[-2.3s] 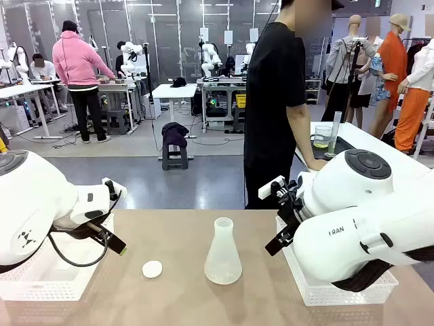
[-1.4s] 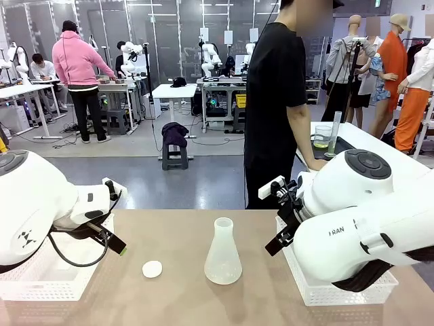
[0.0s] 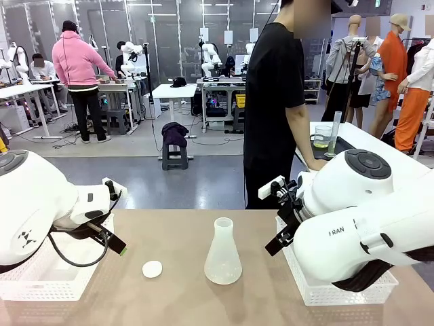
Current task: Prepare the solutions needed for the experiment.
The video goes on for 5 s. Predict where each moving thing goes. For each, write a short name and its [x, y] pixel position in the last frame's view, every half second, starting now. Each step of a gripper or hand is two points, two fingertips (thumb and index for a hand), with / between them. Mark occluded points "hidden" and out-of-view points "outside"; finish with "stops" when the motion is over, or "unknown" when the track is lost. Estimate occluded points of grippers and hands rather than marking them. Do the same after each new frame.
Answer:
clear graduated cylinder: [334, 134] [334, 134] [334, 134] [334, 134] [334, 134] [334, 134] hidden hidden hidden hidden [216, 137]
clear measuring beaker with handle: [322, 137] [322, 137] [322, 137] [322, 137] [322, 137] [322, 137] hidden hidden hidden hidden [260, 142]
hand on the left: [330, 162]/[334, 168] [330, 162]/[334, 168] outside outside [328, 141]/[333, 145] outside outside [327, 143]/[331, 148] [302, 141]/[305, 150] [255, 139]/[254, 150] [220, 141]/[217, 155]
hand on the right: outside outside outside [309, 129]/[318, 126] [314, 133]/[324, 128] outside outside outside outside outside [261, 134]/[268, 141]
robot's left gripper: [122, 252]/[101, 237] [123, 251]/[101, 236] [139, 220]/[116, 211] [133, 190]/[123, 199] [120, 178]/[121, 198] stops
robot's right gripper: [292, 234]/[270, 251] [290, 234]/[268, 251] [273, 218]/[248, 225] [258, 201]/[235, 192] [243, 199]/[228, 176] [254, 200]/[235, 186] [294, 189]/[275, 200] [324, 183]/[313, 204] [322, 183]/[311, 204] [327, 185]/[320, 209] [331, 190]/[334, 212]

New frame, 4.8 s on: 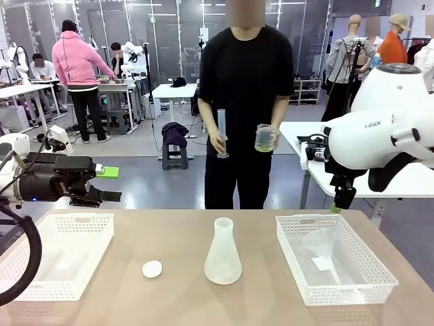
clear plastic funnel: [323, 251] [323, 251] [323, 251] [323, 251] [323, 251] [323, 250] [324, 243] [324, 226] [319, 179] [319, 160] [318, 160]
clear graduated cylinder: [222, 134] [206, 143] [189, 152] [178, 162] [169, 172] [163, 177] [164, 176] [169, 176] [181, 178] [178, 181] [179, 185]
clear measuring beaker with handle: [266, 138] [252, 148] [239, 159] [233, 172] [230, 180] [225, 180] [225, 179] [228, 181] [238, 184] stops
hand on the left: [227, 138]/[224, 151] [211, 147]/[207, 160] [195, 156]/[191, 170] [185, 167]/[179, 180] [176, 177]/[170, 186] [171, 182]/[166, 191] [172, 181]/[167, 190] [178, 180]/[172, 189] [190, 182]/[184, 190] [187, 185]/[182, 191] [188, 190]/[183, 196]
hand on the right: [267, 130]/[273, 137] [254, 139]/[260, 147] [241, 149]/[247, 157] [234, 160]/[243, 169] [227, 165]/[241, 177] [222, 165]/[237, 176] [222, 164]/[237, 175] [225, 166]/[240, 178] [234, 173]/[250, 183] [231, 173]/[250, 184] [229, 174]/[250, 185]
robot's right gripper: [333, 187]/[333, 211] [328, 194]/[334, 215] [324, 210]/[330, 229] [321, 226]/[328, 244] [320, 235]/[327, 248] [322, 242]/[325, 246] [322, 241]/[323, 242] [323, 227]/[324, 228] [322, 182]/[322, 183] [322, 162]/[322, 164] [322, 162]/[322, 164]

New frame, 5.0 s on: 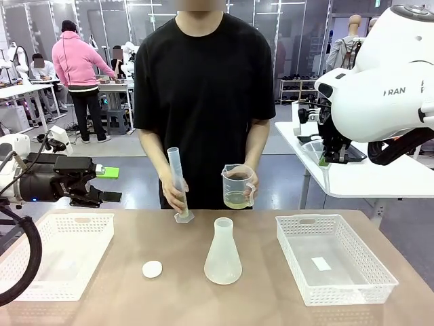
clear plastic funnel: [318, 160] [318, 160] [300, 166] [255, 177] [225, 180] [220, 178] [220, 179] [218, 182] [217, 188] [220, 194] [223, 198]
robot's right gripper: [322, 162]/[322, 164] [322, 162]/[322, 164] [307, 167]/[308, 169] [257, 186]/[258, 188] [231, 192]/[233, 194] [228, 187]/[229, 190] [229, 188]/[230, 190] [224, 190]/[225, 192] [223, 196]/[224, 198] [224, 202]/[225, 204] [224, 203]/[228, 212]

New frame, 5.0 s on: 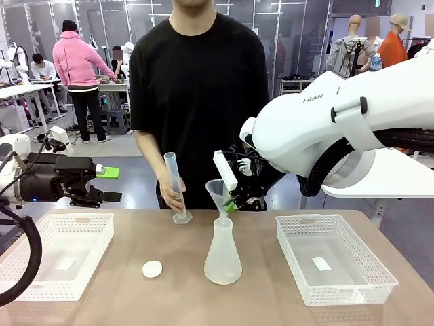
clear plastic funnel: [223, 198] [222, 215] stops
clear measuring beaker with handle: [245, 183] [248, 182] [249, 180] [250, 180] [252, 180] [256, 181] [263, 183] [263, 183] [261, 182] stops
hand on the left: [185, 190]/[180, 197] [184, 190]/[179, 198] [180, 189]/[176, 197] [177, 188]/[175, 195] [178, 187]/[176, 194] [177, 183]/[176, 194] [179, 181]/[178, 194] [183, 181]/[179, 197] [184, 179]/[178, 196] stops
hand on the right: outside outside outside outside outside [243, 175]/[267, 172] [244, 181]/[277, 171] [242, 189]/[275, 172] [240, 190]/[270, 171] [240, 191]/[264, 170] [239, 191]/[260, 169]
robot's right gripper: [224, 203]/[228, 212] [223, 204]/[227, 215] [223, 204]/[228, 214] [223, 204]/[228, 214] [222, 201]/[227, 212] [244, 168]/[248, 180] [298, 166]/[296, 174] [300, 167]/[299, 176] [309, 179]/[306, 183] [313, 193]/[309, 186] [305, 186]/[302, 175]

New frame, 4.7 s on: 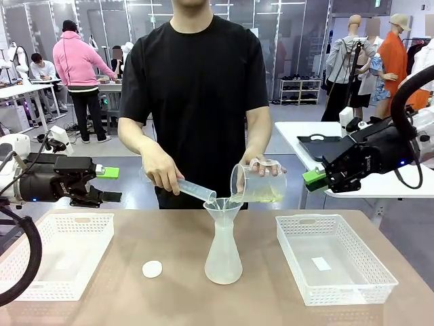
clear graduated cylinder: [178, 185] [178, 184] [179, 183] [180, 181] [180, 179] [180, 177] [180, 179] [174, 172] [166, 177] [178, 176] [226, 168]
clear measuring beaker with handle: [258, 181] [258, 180] [258, 178] [257, 178] [255, 177] [253, 176] [254, 175] [248, 168] [242, 174] [249, 175] [292, 179]
hand on the left: [184, 178]/[178, 194] [184, 177]/[178, 193] [185, 175]/[178, 192] [186, 174]/[178, 190] [186, 172]/[178, 188] [187, 170]/[178, 186] [188, 172]/[180, 188] [175, 172]/[178, 186] [170, 175]/[170, 190] [182, 173]/[182, 189] [226, 164]/[226, 176]
hand on the right: [239, 191]/[262, 170] [239, 191]/[259, 168] [239, 190]/[257, 167] [239, 190]/[255, 166] [240, 188]/[250, 165] [240, 187]/[244, 164] [239, 185]/[249, 163] [238, 159]/[261, 163] [235, 160]/[258, 171] [241, 163]/[264, 173] [283, 166]/[305, 174]
robot's right gripper: [305, 188]/[303, 178] [306, 187]/[303, 176] [306, 188]/[303, 177] [306, 188]/[303, 177] [310, 193]/[305, 171] [312, 196]/[305, 166] [313, 197]/[306, 165] [313, 197]/[307, 165] [313, 197]/[307, 165] [312, 195]/[303, 164] [301, 189]/[287, 164]

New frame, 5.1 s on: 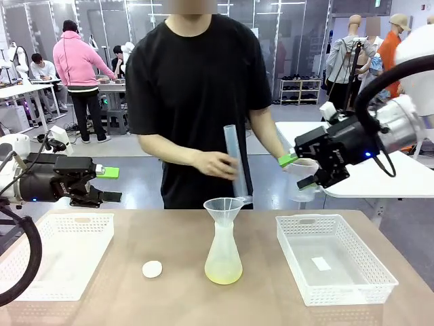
clear graduated cylinder: [237, 166] [287, 191] [295, 207] [296, 211] stops
clear measuring beaker with handle: [302, 180] [326, 212] [324, 225] stops
hand on the left: [237, 162]/[237, 173] [287, 179]/[290, 194] [295, 197]/[298, 208] [257, 198]/[265, 205] [195, 197]/[193, 202] [170, 204]/[165, 209] [160, 211]/[155, 217] [167, 211]/[162, 218] [175, 213]/[170, 219] [171, 213]/[166, 219] [168, 212]/[163, 219]
hand on the right: [293, 166]/[315, 174] [309, 196]/[341, 197] [310, 208]/[342, 211] [309, 199]/[336, 205] [285, 201]/[294, 206] [266, 204]/[271, 208] [251, 205]/[258, 209] [255, 206]/[263, 210] [268, 202]/[273, 209] [266, 202]/[271, 209] [263, 202]/[269, 209]
robot's right gripper: [296, 187]/[280, 164] [274, 183]/[249, 167] [268, 183]/[242, 168] [268, 181]/[241, 167] [267, 194]/[237, 183] [265, 201]/[234, 189] [265, 207]/[233, 195] [258, 216]/[228, 204] [251, 221]/[226, 211] [242, 221]/[233, 217] [237, 219]/[235, 219]

